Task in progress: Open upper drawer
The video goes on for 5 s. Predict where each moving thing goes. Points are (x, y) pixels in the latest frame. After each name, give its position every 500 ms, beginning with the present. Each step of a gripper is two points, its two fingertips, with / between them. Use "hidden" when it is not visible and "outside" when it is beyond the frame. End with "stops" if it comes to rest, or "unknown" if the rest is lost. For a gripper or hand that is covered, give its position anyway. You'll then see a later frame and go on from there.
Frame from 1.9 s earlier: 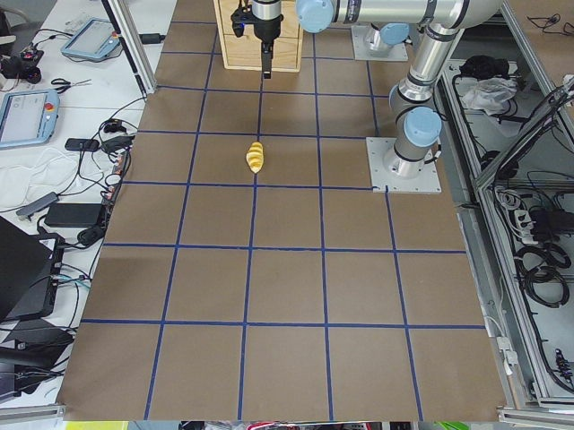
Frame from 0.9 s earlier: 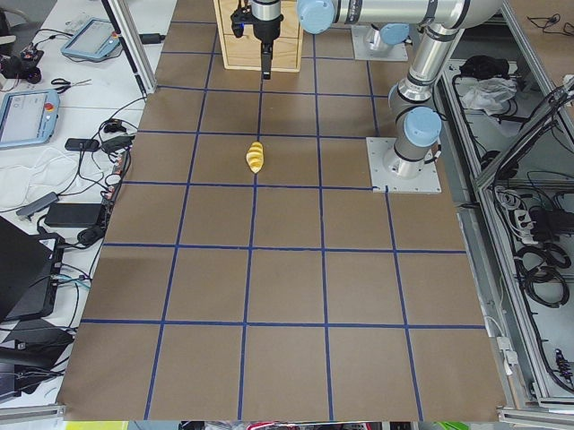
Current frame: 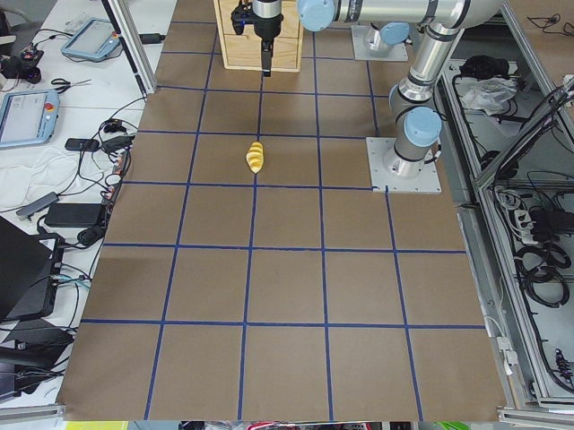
black gripper: (266, 76)/(266, 71) (264, 67)/(264, 62) (262, 56)/(262, 51) (261, 45)/(261, 40) (259, 40)/(259, 35) (259, 39)/(259, 34) (260, 40)/(260, 35) stops

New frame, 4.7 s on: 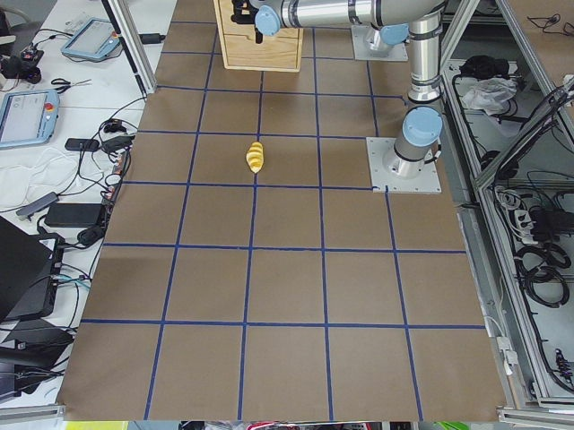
black gripper: (259, 43)/(259, 39) (259, 44)/(259, 40) (259, 46)/(259, 41) (258, 47)/(258, 43) (258, 48)/(258, 44) (257, 50)/(257, 45) (256, 50)/(256, 46) (255, 51)/(255, 47) (254, 51)/(254, 47) (253, 55)/(253, 50) (252, 56)/(252, 52)

